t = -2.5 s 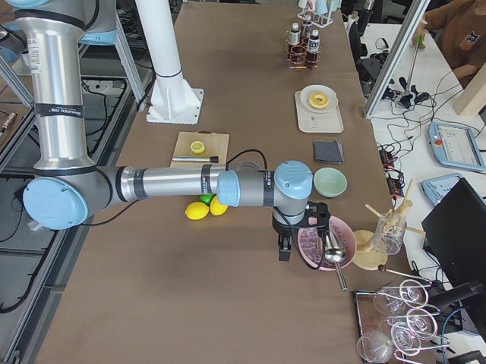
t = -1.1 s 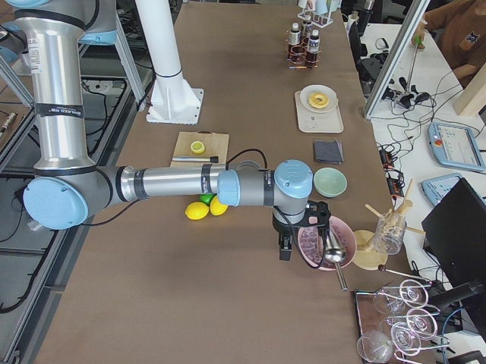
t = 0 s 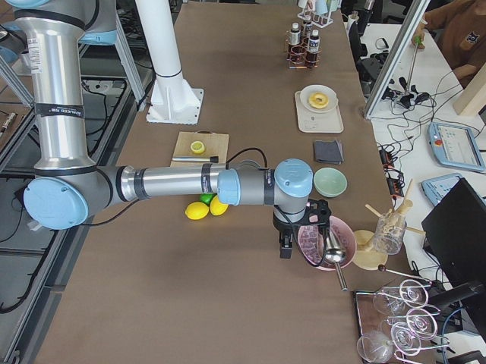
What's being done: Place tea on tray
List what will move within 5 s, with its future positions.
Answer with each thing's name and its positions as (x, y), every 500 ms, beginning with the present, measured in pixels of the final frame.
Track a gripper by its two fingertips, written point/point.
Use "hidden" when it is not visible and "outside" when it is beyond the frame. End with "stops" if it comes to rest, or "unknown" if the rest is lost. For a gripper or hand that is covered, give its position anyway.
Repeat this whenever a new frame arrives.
robot's left gripper: outside outside outside outside outside outside/(292, 0) (296, 5)/(293, 9) (296, 7)/(292, 12) (290, 10)/(288, 17) (291, 15)/(289, 23) (295, 19)/(293, 26)
robot's right gripper: (284, 226)/(284, 253) (284, 224)/(284, 252) (284, 223)/(283, 250) (284, 222)/(283, 249) (284, 219)/(284, 246) (287, 212)/(286, 239) stops

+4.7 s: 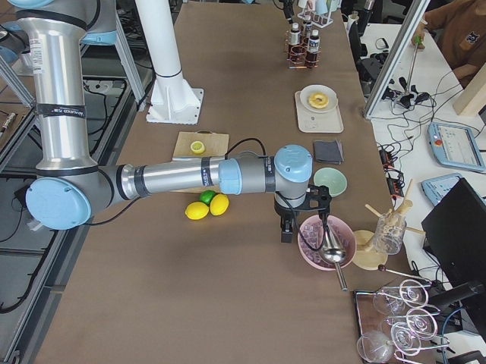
tea bottle with white cap: (294, 42) (294, 42) (294, 42) (294, 42) (294, 42) (294, 42) (295, 39) (296, 35) (293, 34) (290, 33) (287, 32)
robot's left gripper: (292, 16)/(291, 24) (295, 19)/(294, 27) (295, 22)/(294, 29) (295, 24)/(294, 29) (295, 26)/(294, 31) (296, 26)/(295, 31) (296, 26)/(295, 29) (299, 18)/(298, 21) outside/(300, 3) outside (291, 10)/(289, 12)

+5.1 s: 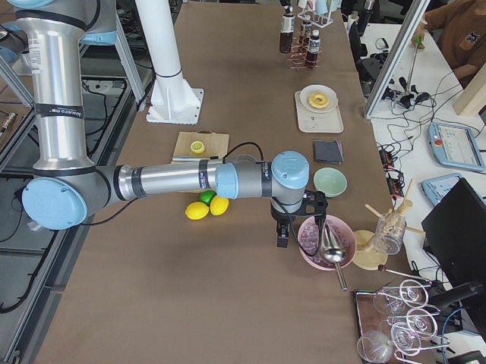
tea bottle with white cap: (286, 32) (275, 55) (264, 79) (259, 89) (258, 94) stops
robot's left gripper: (290, 12)/(289, 14) (279, 38)/(278, 41) (267, 62)/(265, 66) (261, 73)/(259, 77) (261, 78)/(259, 82) (261, 77)/(258, 83) (262, 72)/(256, 82) (280, 58)/(274, 67) (303, 26)/(298, 35) outside outside
robot's right gripper: (283, 216)/(281, 242) (283, 217)/(282, 244) (284, 217)/(282, 243) (283, 218)/(281, 244) (282, 218)/(281, 244) (283, 217)/(282, 244) (284, 217)/(283, 243) (284, 217)/(283, 243) (285, 215)/(284, 242) (296, 200)/(295, 226) (309, 162)/(310, 185)

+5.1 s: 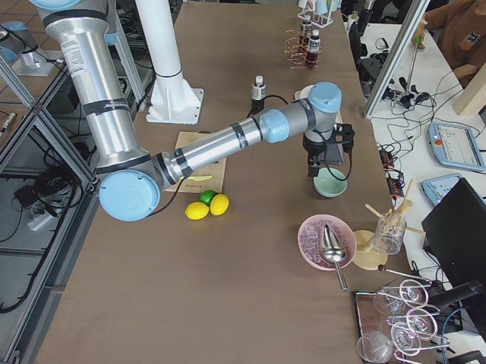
tea bottle with white cap: (258, 97) (258, 97) (258, 97) (258, 97) (258, 97) (258, 97) (258, 97) (258, 97) (258, 97) (270, 94) (281, 92)
robot's right gripper: (310, 156)/(311, 178) (309, 110)/(309, 128) (291, 86)/(293, 102) (270, 66)/(270, 80) (258, 67)/(258, 79) (258, 72)/(260, 83) (261, 74)/(262, 85) (259, 76)/(260, 84) (259, 77)/(260, 84) (260, 79)/(260, 83) (272, 72)/(272, 76)

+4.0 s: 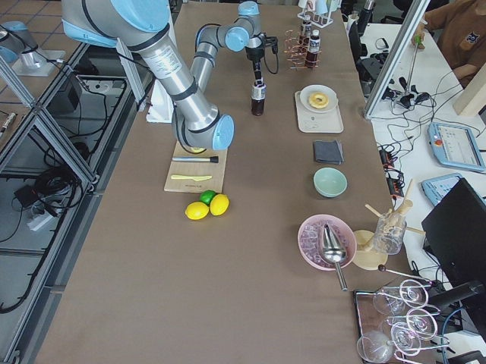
tea bottle with white cap: (258, 97) (269, 94) (280, 92) (293, 90) (318, 93) (331, 96) (329, 101) (327, 106) (325, 111) stops
robot's right gripper: (259, 77)/(260, 84) (259, 79)/(260, 83) (272, 72)/(272, 77) (297, 69)/(297, 74) (327, 72)/(327, 77) (336, 75)/(337, 79) (332, 86)/(333, 90) (331, 89)/(332, 94) (331, 91)/(332, 95) (329, 90)/(331, 97) (332, 75)/(334, 88)

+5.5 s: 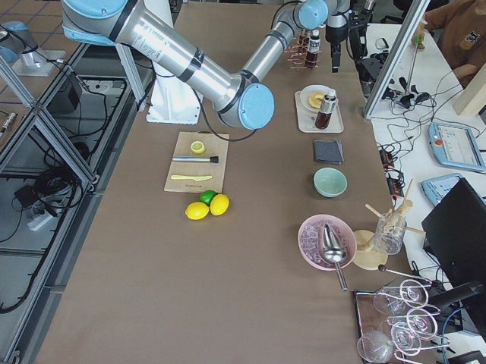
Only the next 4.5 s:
robot's right gripper: (333, 59)/(334, 73) (323, 94)/(324, 109) (294, 168)/(299, 186) (268, 232)/(270, 258) (257, 261)/(255, 290) (267, 255)/(263, 285) (269, 253)/(265, 282) stops

